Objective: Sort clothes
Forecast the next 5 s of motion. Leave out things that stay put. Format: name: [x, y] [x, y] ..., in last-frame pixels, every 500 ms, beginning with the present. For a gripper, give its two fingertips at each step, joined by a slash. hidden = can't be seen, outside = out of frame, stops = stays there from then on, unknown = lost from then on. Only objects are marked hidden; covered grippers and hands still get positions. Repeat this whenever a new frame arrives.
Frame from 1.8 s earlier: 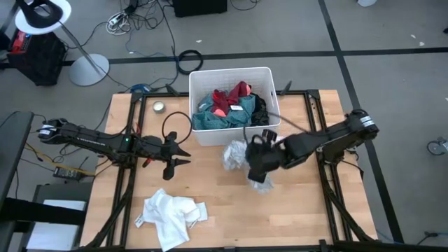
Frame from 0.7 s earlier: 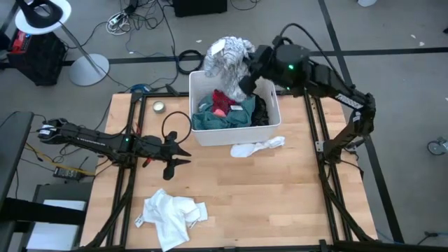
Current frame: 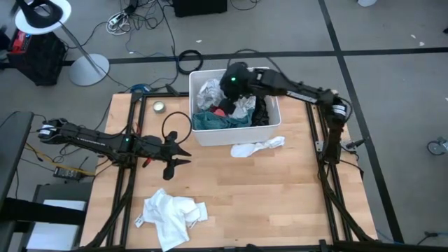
robot's left gripper: [191, 155]/[191, 161] [191, 155]/[191, 161] [191, 155]/[191, 161] [190, 156]/[190, 162] [192, 157]/[191, 162] [194, 155]/[193, 161] [184, 156]/[184, 162] [171, 169]/[172, 172] [168, 179]/[169, 182] [161, 183]/[164, 188] [162, 191]/[165, 197]
robot's right gripper: [225, 92]/[225, 91] [224, 100]/[227, 96] [233, 96]/[238, 87] [245, 125]/[248, 115] [247, 140]/[249, 130] [244, 168]/[245, 158] [246, 177]/[247, 170] [248, 172]/[251, 165] [246, 173]/[248, 166] stops

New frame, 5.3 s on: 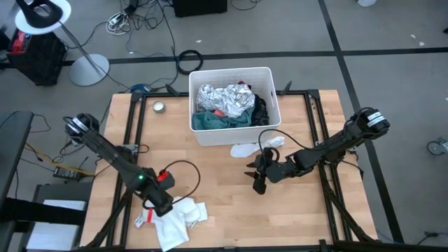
white garment: [169, 217] [170, 216] [174, 209] [175, 175] [198, 158] [219, 121] [212, 97] [217, 107] [218, 114] stops
white sock with tag: [190, 212] [191, 212] [194, 212] [193, 201] stops
robot's left gripper: [161, 193]/[164, 199] [164, 195]/[164, 195] [169, 189]/[169, 189] [178, 167]/[178, 167] [190, 141]/[190, 141] [208, 94]/[208, 94] [207, 72]/[207, 72] [215, 92]/[215, 92] [215, 108]/[216, 108] [211, 104]/[216, 110] [211, 101]/[214, 109]
robot's right gripper: [245, 173]/[247, 167] [249, 176]/[251, 171] [257, 174]/[258, 170] [257, 169]/[259, 165] [257, 168]/[260, 162] stops

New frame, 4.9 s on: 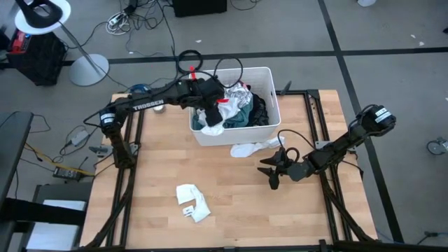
white sock with tag: [194, 202] [194, 202] [194, 202] [194, 202] [194, 202] [194, 202] [194, 201] [195, 198] [201, 190] [213, 165] [221, 136]
robot's left gripper: [212, 100]/[216, 108] [213, 108]/[216, 117] [199, 134]/[201, 143] [188, 164]/[191, 173] [184, 177]/[187, 184] [184, 183]/[187, 190] [183, 183]/[184, 188] [187, 186]/[187, 186] [198, 178]/[198, 178] [212, 156]/[212, 156] [219, 119]/[219, 119]

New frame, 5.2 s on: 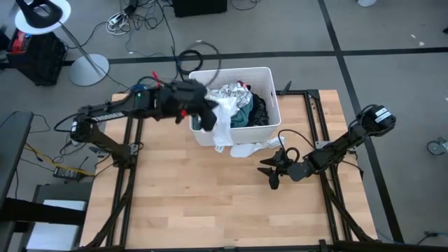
white sock with tag: [221, 125] [220, 95] [216, 84] [214, 98] [217, 105] stops
robot's left gripper: [218, 104]/[218, 104] [213, 71]/[213, 71] [205, 58]/[205, 58] [211, 78]/[211, 78] [210, 96]/[212, 98] [208, 97]/[212, 101] [197, 101]/[201, 105] [196, 125]/[198, 130] [189, 156]/[190, 162] [192, 163]/[193, 169] [190, 165]/[190, 171]
robot's right gripper: [258, 169]/[260, 162] [258, 169]/[260, 162] [258, 169]/[260, 162] [258, 169]/[260, 162] [258, 169]/[260, 162] [258, 169]/[260, 162] [258, 169]/[260, 162] [258, 169]/[260, 162] [260, 169]/[262, 163] [258, 162]/[260, 155] [258, 157]/[259, 149]

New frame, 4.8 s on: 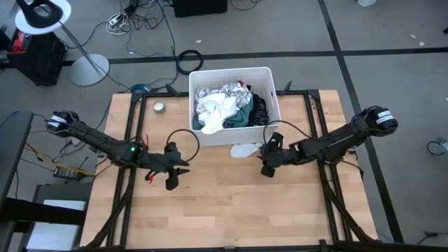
white sock: [255, 147] [252, 147] [249, 148] [249, 148] [248, 148] [248, 148] [247, 148] [246, 148] [241, 154] [224, 155] [216, 112]
robot's left gripper: [189, 165]/[190, 171] [192, 164]/[192, 170] [192, 164]/[192, 170] [192, 164]/[192, 170] [193, 164]/[193, 170] [193, 164]/[193, 170] [193, 164]/[192, 171] [193, 165]/[193, 171] [193, 164]/[193, 170] [195, 157]/[195, 163] [194, 156]/[194, 161]
robot's right gripper: [257, 156]/[260, 149] [257, 156]/[258, 149] [246, 155]/[247, 151] [246, 151]/[247, 147] [246, 152]/[246, 151] [243, 151]/[243, 151] [248, 157]/[248, 150] [246, 154]/[245, 148] [239, 156]/[239, 156] [228, 145]/[228, 145] [224, 101]/[224, 101]

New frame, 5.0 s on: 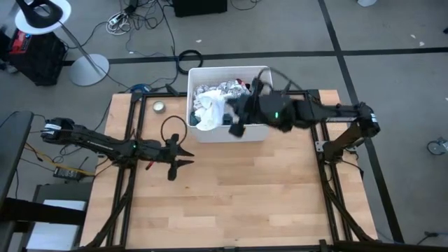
white sock: [216, 112] [226, 98] [231, 106] [234, 108] stops
robot's left gripper: [194, 156]/[194, 161] [189, 151]/[189, 157] [184, 151]/[183, 157] [179, 151]/[177, 157] [176, 149]/[174, 155] [176, 143]/[176, 148] [176, 141]/[176, 147] [173, 138]/[174, 144] [175, 140]/[175, 146] stops
robot's right gripper: [224, 101]/[224, 101] [229, 80]/[229, 80] [232, 96]/[232, 96] [234, 102]/[236, 100] [233, 104]/[237, 99] [232, 102]/[236, 96] [231, 102]/[235, 97] [231, 103]/[235, 98] [231, 103]/[235, 98] [231, 100]/[236, 94] [246, 107]/[251, 99]

